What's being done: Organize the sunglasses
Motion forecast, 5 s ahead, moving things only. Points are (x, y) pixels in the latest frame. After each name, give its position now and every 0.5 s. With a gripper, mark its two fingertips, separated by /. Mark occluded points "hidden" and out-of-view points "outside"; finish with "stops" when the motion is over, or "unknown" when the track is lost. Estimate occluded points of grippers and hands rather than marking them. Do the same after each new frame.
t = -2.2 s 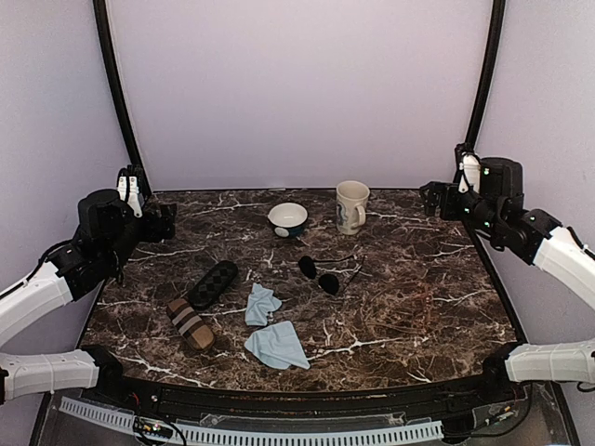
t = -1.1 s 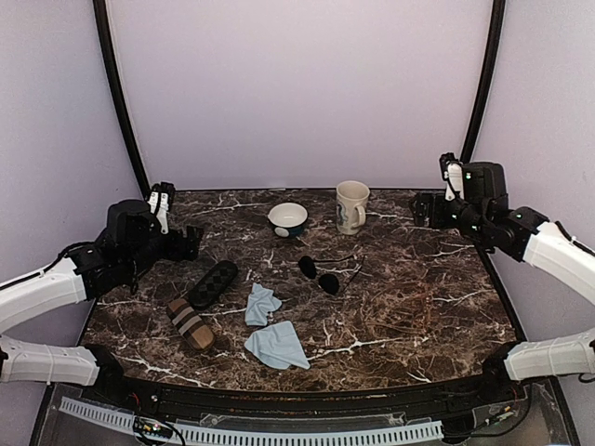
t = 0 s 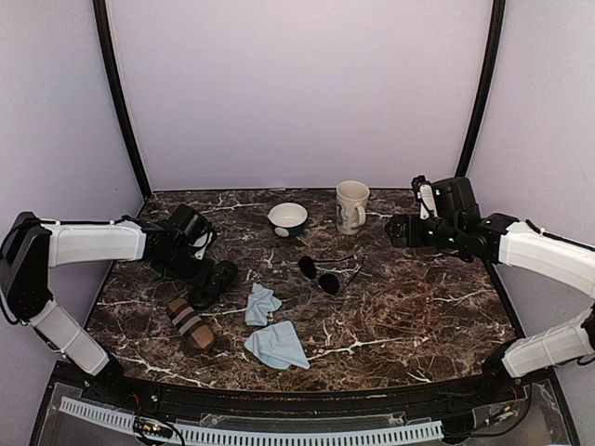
black glasses case with beige lining: (212, 284) (216, 280) (228, 267) (253, 261) (278, 255) (294, 254) (294, 258) (291, 257) (287, 257) (299, 262) (309, 264)
robot's left gripper: (190, 274)/(222, 285) (195, 286)/(223, 299) (211, 275)/(229, 284) (260, 256)/(269, 262) (284, 263)/(287, 268) (289, 268)/(290, 272) (289, 271)/(289, 275) (282, 268)/(290, 272) (277, 268)/(293, 276) (275, 267)/(296, 279) (279, 262)/(291, 276)
robot's right gripper: (386, 227)/(420, 225) (386, 231)/(420, 229) (381, 230)/(414, 228) (314, 242)/(336, 234) (292, 249)/(303, 237) (293, 252)/(302, 239) (293, 253)/(302, 239) (294, 256)/(306, 244) (285, 240)/(302, 241) (289, 240)/(297, 240) (308, 252)/(311, 248)

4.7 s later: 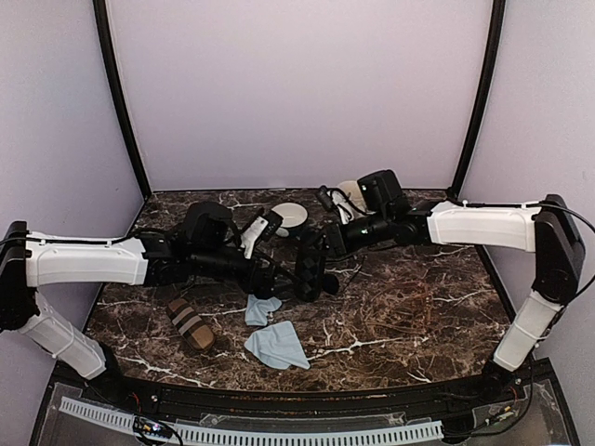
black glasses case with beige lining: (310, 265) (309, 264) (305, 256) (295, 249) (286, 248) (280, 251) (274, 255) (276, 254) (289, 260) (298, 269) (300, 270)
robot's left gripper: (278, 266)/(297, 282) (289, 269)/(293, 278) (300, 275)/(299, 279) (284, 260)/(294, 262) (275, 265)/(287, 267) (273, 265)/(286, 268) (264, 273)/(277, 277) (262, 269)/(274, 276) (281, 266)/(286, 269) (293, 288)/(293, 291) (296, 290)/(296, 293)
robot's right gripper: (305, 249)/(312, 247) (306, 250)/(307, 245) (303, 238)/(302, 234) (291, 227)/(312, 228) (273, 234)/(300, 237) (274, 240)/(293, 241) (277, 236)/(305, 237) (294, 234)/(315, 232) (297, 242)/(310, 234) (296, 240)/(299, 236) (298, 239)/(300, 237)

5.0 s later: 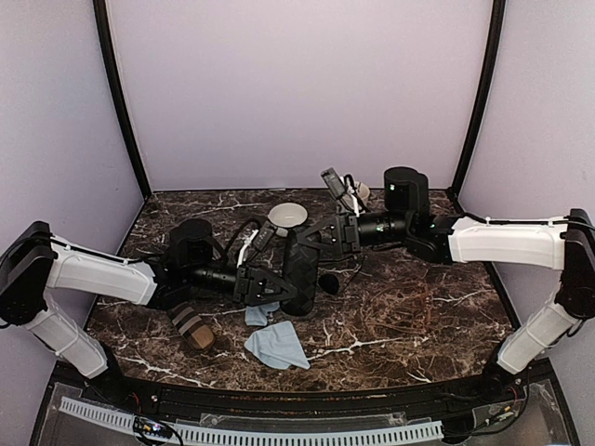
black glasses case with beige lining: (300, 270) (301, 258) (303, 261) (301, 261) stops
robot's left gripper: (296, 290)/(295, 293) (285, 257)/(309, 261) (282, 266)/(314, 276) (285, 268)/(310, 277) (284, 269)/(305, 278) (269, 263)/(284, 267) (289, 264)/(293, 268) (292, 269)/(294, 272) (293, 277)/(292, 281) (292, 277)/(285, 280) (290, 276)/(282, 276)
robot's right gripper: (298, 239)/(300, 238) (300, 228)/(307, 230) (302, 234)/(310, 237) (302, 234)/(311, 237) (299, 234)/(310, 237) (306, 236)/(322, 233) (298, 251)/(305, 241) (298, 248)/(301, 241) (302, 255)/(304, 248) (312, 260)/(307, 251) (314, 260)/(308, 253)

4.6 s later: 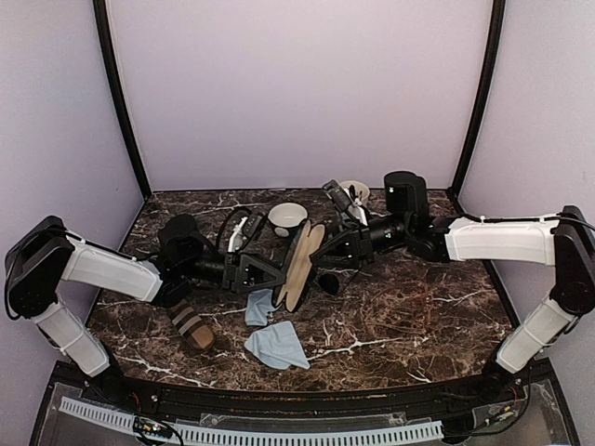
black glasses case with beige lining: (299, 266) (298, 265) (298, 264) (297, 260) (290, 257) (276, 254) (270, 253) (274, 254) (278, 255) (282, 256) (285, 258)
robot's left gripper: (291, 276)/(284, 278) (289, 275)/(282, 275) (285, 270)/(280, 269) (281, 262)/(281, 262) (278, 264)/(279, 265) (262, 262)/(266, 261) (263, 265)/(271, 265) (270, 263)/(277, 262) (272, 264)/(278, 263) (274, 268)/(280, 268) (276, 269)/(282, 269)
robot's right gripper: (313, 259)/(307, 251) (314, 260)/(308, 253) (314, 258)/(309, 252) (313, 257)/(309, 251) (311, 259)/(308, 253) (305, 245)/(307, 245) (289, 242)/(296, 244) (286, 248)/(291, 246) (294, 248)/(295, 248) (295, 249)/(297, 250) (293, 243)/(294, 244)

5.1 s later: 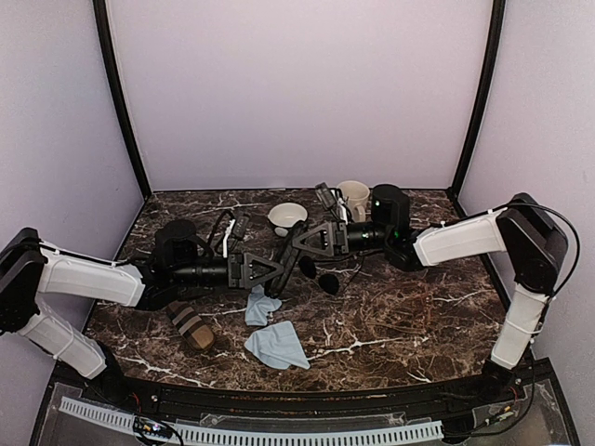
robot's left gripper: (277, 270)/(283, 270) (279, 268)/(283, 268) (278, 270)/(282, 269) (274, 271)/(280, 270) (274, 272)/(279, 270) (274, 270)/(279, 268) (274, 269)/(278, 267) (271, 269)/(277, 268) (265, 271)/(275, 272) (269, 270)/(277, 272) (263, 251)/(276, 256)
robot's right gripper: (293, 244)/(294, 244) (297, 241)/(295, 241) (297, 243)/(297, 243) (296, 246)/(299, 247) (296, 247)/(299, 249) (297, 246)/(300, 246) (299, 245)/(301, 246) (298, 246)/(301, 251) (297, 254)/(302, 259) (300, 260)/(306, 264) (304, 247)/(314, 255)

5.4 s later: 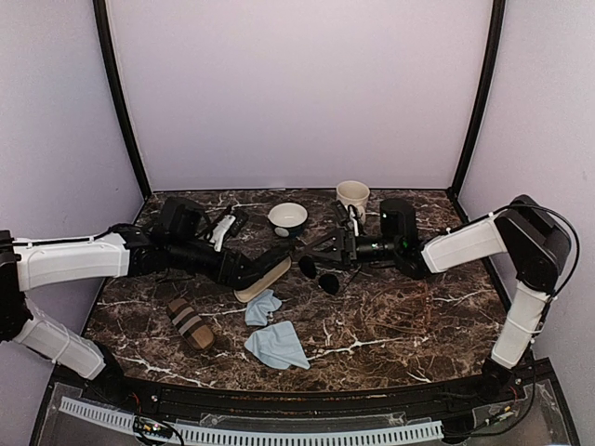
black glasses case with beige lining: (264, 272) (281, 269) (316, 314) (335, 315) (334, 315) (330, 313) (326, 310) (325, 303) stops
robot's left gripper: (248, 267)/(262, 273) (268, 262)/(275, 265) (304, 303)/(307, 306) (325, 304)/(327, 305) (320, 311)/(323, 309) (317, 304)/(322, 302) (314, 304)/(322, 303) (309, 297)/(320, 301) (309, 301)/(321, 308) (301, 276)/(317, 289) (260, 290)/(277, 303)
robot's right gripper: (306, 250)/(313, 258) (320, 261)/(330, 268) (347, 243)/(357, 250) (351, 249)/(362, 256) (352, 254)/(365, 261) (352, 255)/(364, 262) (352, 255)/(364, 262) (352, 256)/(363, 263) (351, 256)/(363, 263) (351, 260)/(363, 267) (337, 269)/(352, 269)

